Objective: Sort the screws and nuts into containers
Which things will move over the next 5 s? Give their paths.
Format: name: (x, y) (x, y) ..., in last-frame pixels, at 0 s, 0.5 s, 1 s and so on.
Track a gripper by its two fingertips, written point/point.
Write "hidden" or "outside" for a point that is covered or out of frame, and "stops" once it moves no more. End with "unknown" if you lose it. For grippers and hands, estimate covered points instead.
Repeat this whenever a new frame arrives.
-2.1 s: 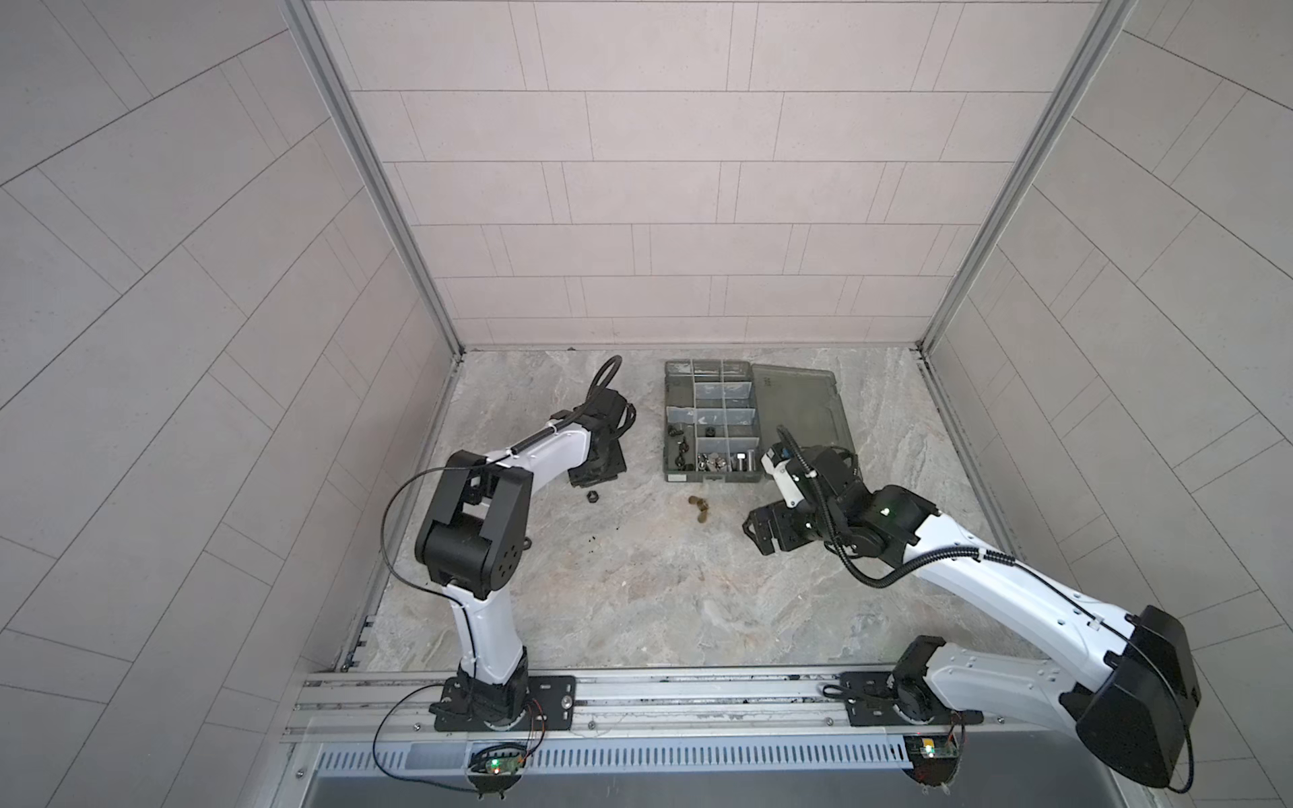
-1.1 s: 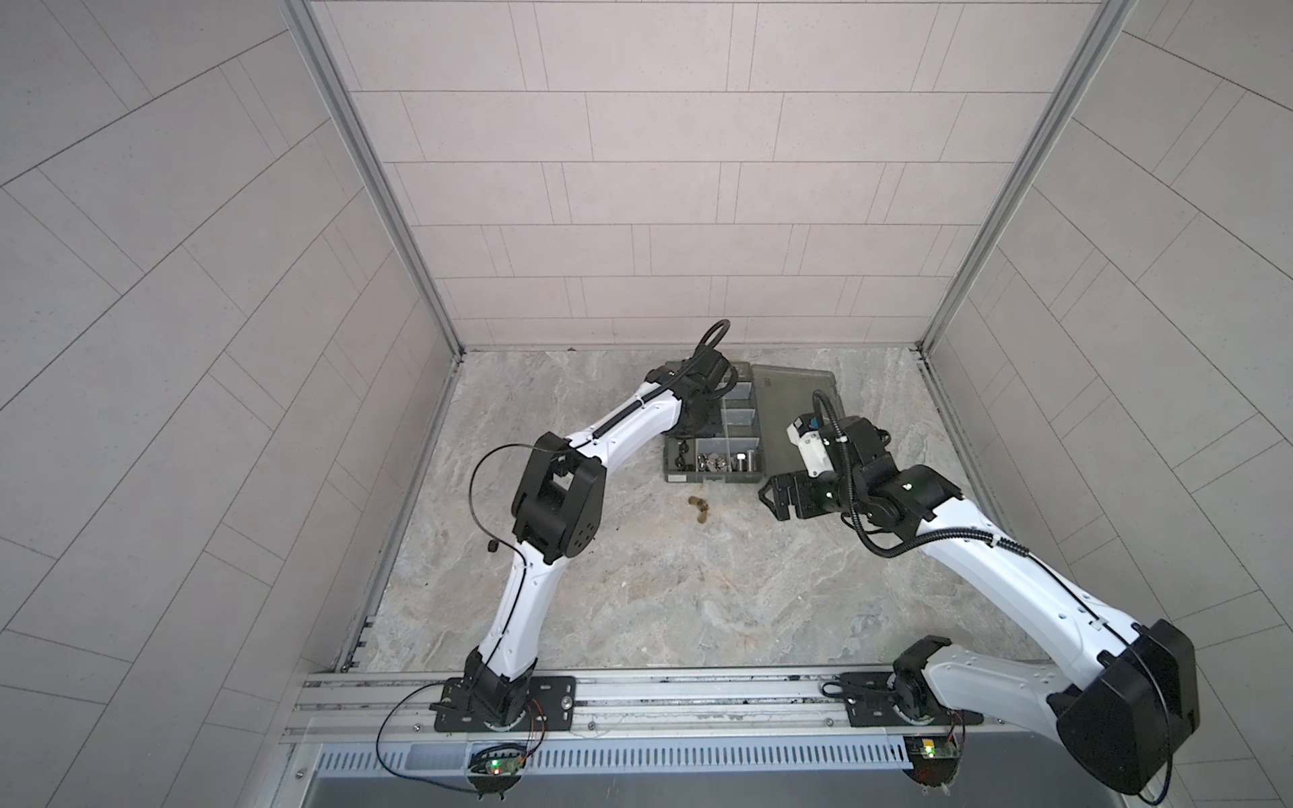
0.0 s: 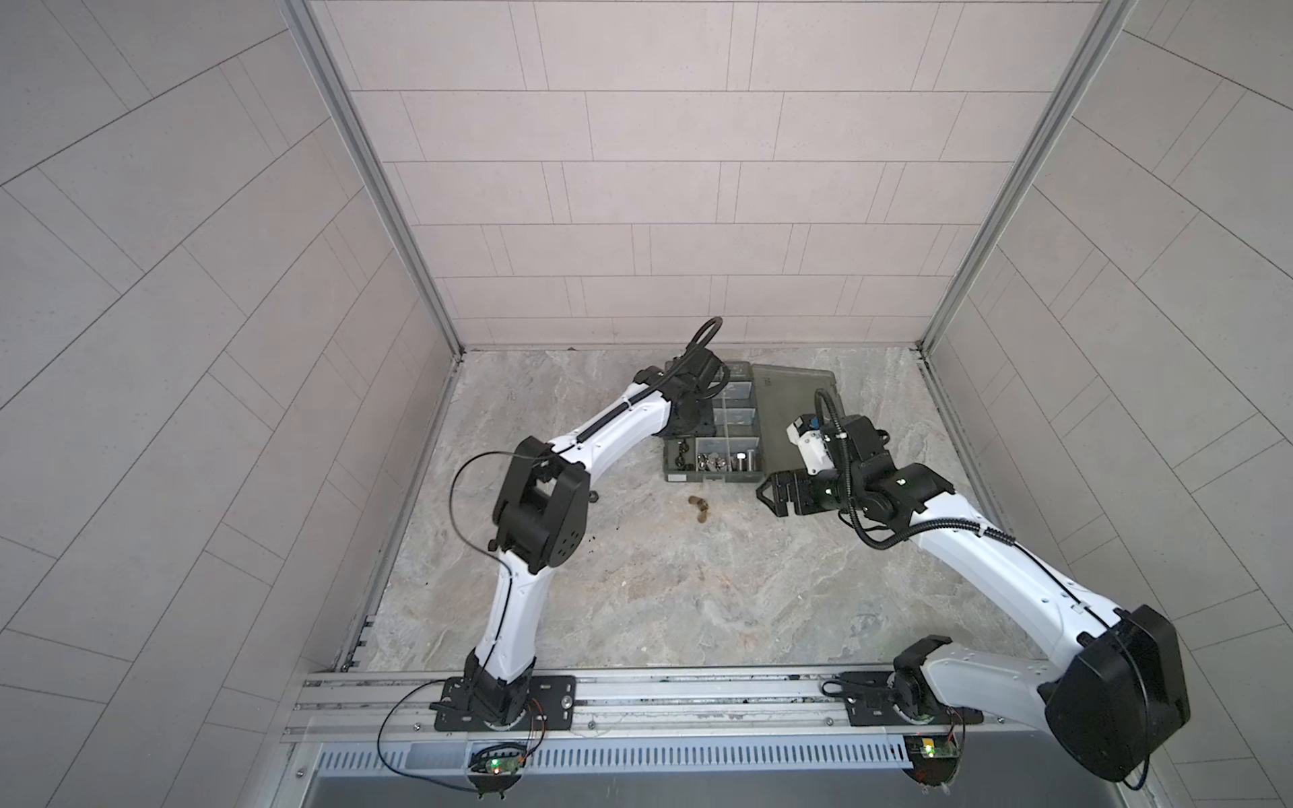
left gripper: (685, 426)/(701, 426) (580, 507)/(596, 501) (574, 503)/(590, 497) (580, 501)/(596, 495) (584, 499)/(599, 493) (586, 499)/(598, 495) (586, 499)/(596, 495) (596, 479)/(606, 475) (631, 445)/(641, 442) (672, 412)/(682, 411) (698, 414)/(708, 414)
right gripper: (756, 493)/(774, 515) (717, 533)/(741, 560) (669, 553)/(695, 586) (677, 547)/(701, 580) (688, 531)/(712, 561) (697, 529)/(719, 560) (705, 529)/(729, 560) (719, 525)/(741, 553) (734, 519)/(757, 547) (750, 513)/(771, 541) (761, 510)/(781, 536)

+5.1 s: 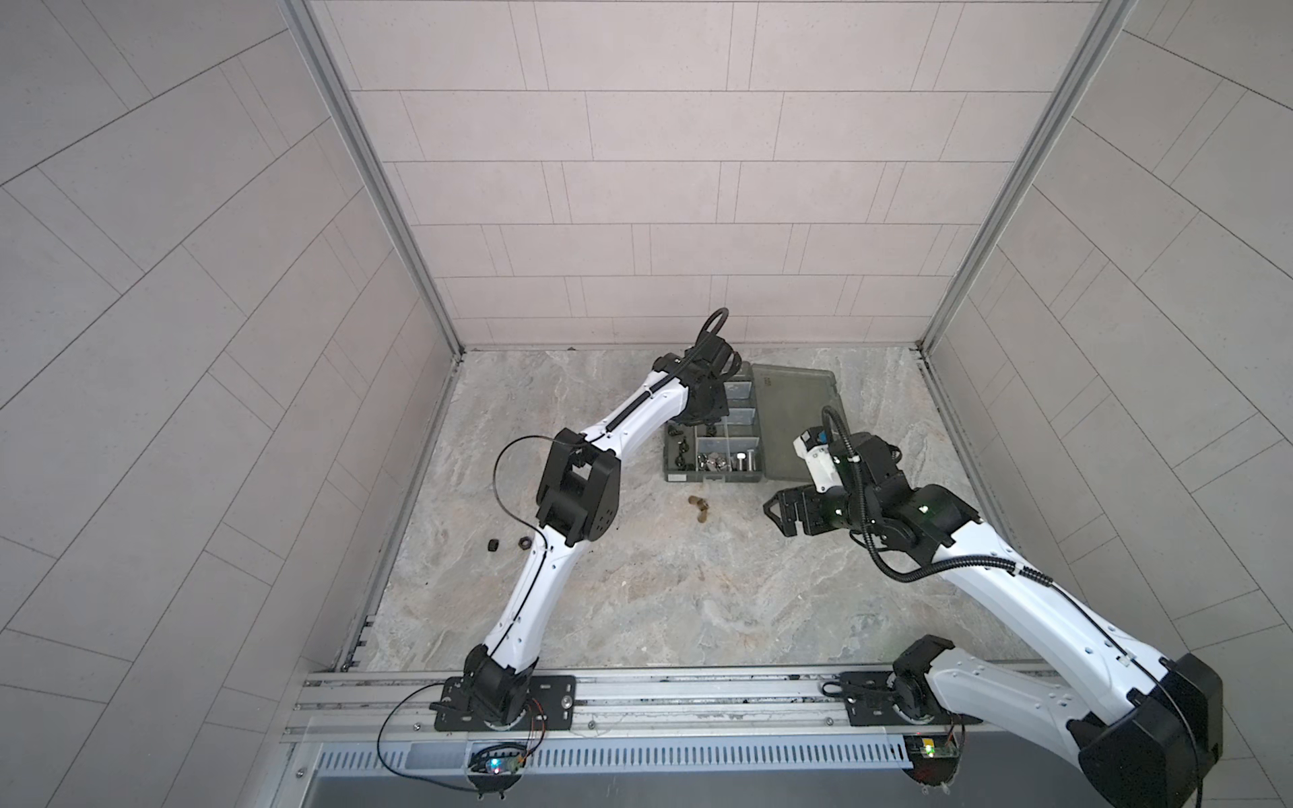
left gripper: (703, 418)/(713, 418) (705, 412)/(721, 410) (633, 455)/(649, 450) (561, 499)/(577, 490) (525, 525)/(541, 515) (519, 542)/(535, 532) (518, 547)/(534, 537) (518, 546)/(533, 537) (519, 542)/(530, 535) (551, 503)/(561, 497) (621, 441)/(631, 438)
right gripper: (764, 509)/(784, 535) (766, 509)/(786, 535) (735, 524)/(759, 550) (705, 538)/(732, 565) (694, 542)/(722, 568) (694, 543)/(723, 569) (697, 540)/(725, 567) (699, 537)/(728, 563) (701, 535)/(729, 562) (727, 521)/(752, 546) (746, 512)/(769, 538)

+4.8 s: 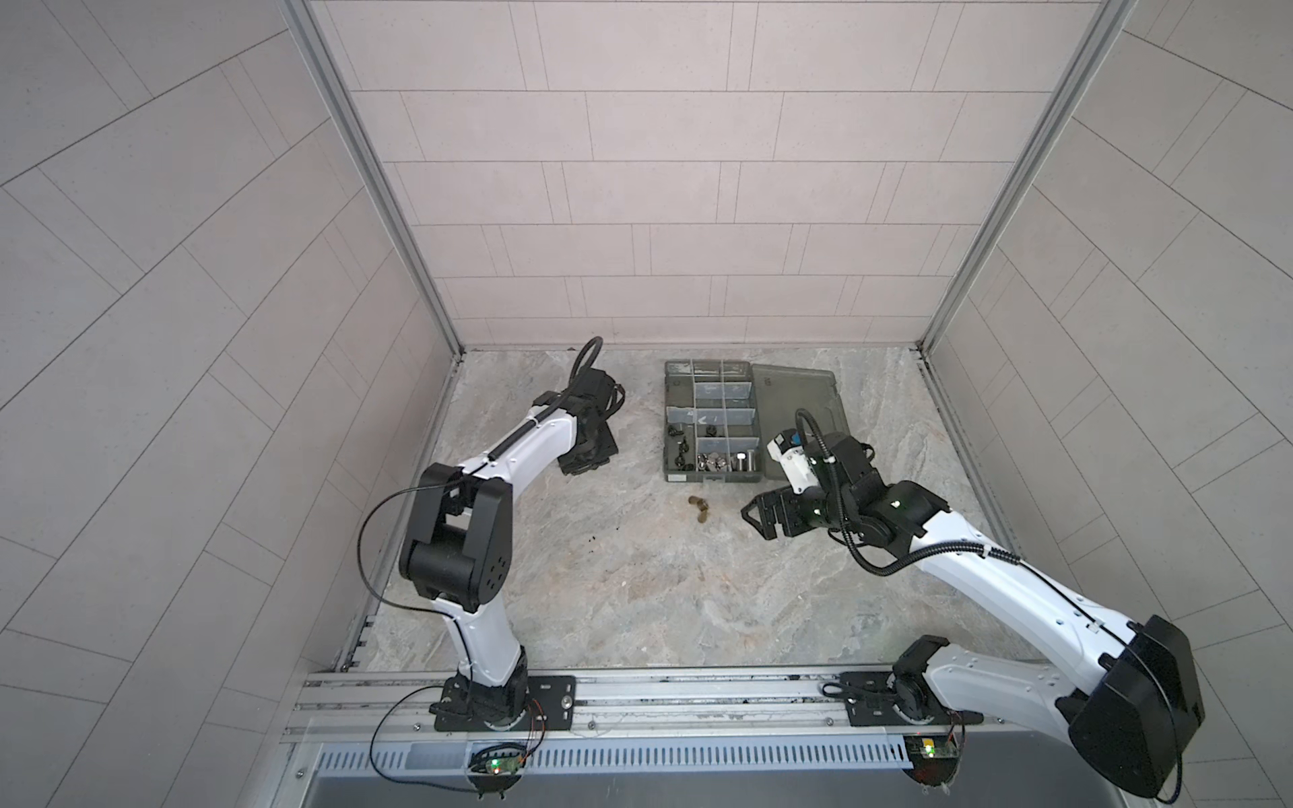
left gripper: (588, 465)/(598, 461) (659, 414)/(669, 412) (695, 416)/(705, 414) (698, 415)/(712, 411) (667, 420)/(683, 416) (564, 541)/(578, 531) (560, 576)/(566, 545) (575, 572)/(582, 540) (586, 567)/(594, 536) (596, 553)/(603, 523) (616, 528)/(621, 498)
right gripper: (741, 513)/(766, 539) (752, 511)/(774, 537) (756, 511)/(778, 535) (757, 511)/(779, 535) (750, 519)/(768, 541) (715, 525)/(727, 541) (699, 517)/(711, 533) (694, 511)/(705, 526) (692, 508)/(702, 522) (700, 494)/(710, 508) (719, 458)/(727, 469)

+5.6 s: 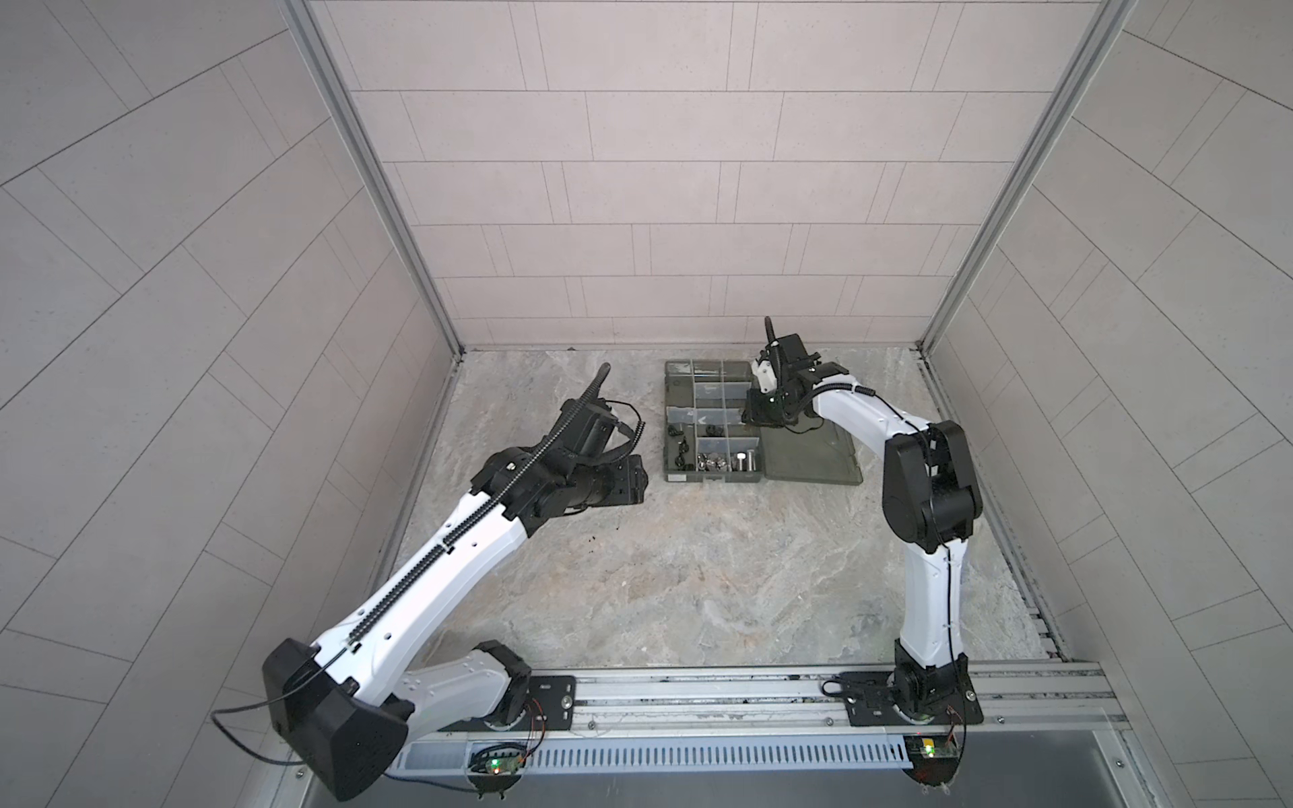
left gripper: (640, 497)/(642, 469) (642, 492)/(646, 467) (605, 478)/(619, 467) (527, 475)/(551, 473) (494, 487)/(518, 483) (482, 481)/(506, 477) stops
right gripper: (741, 414)/(747, 422) (734, 408)/(743, 419) (788, 396)/(793, 418) (836, 453)/(839, 476) (841, 468)/(850, 480) (831, 467)/(843, 478) stops

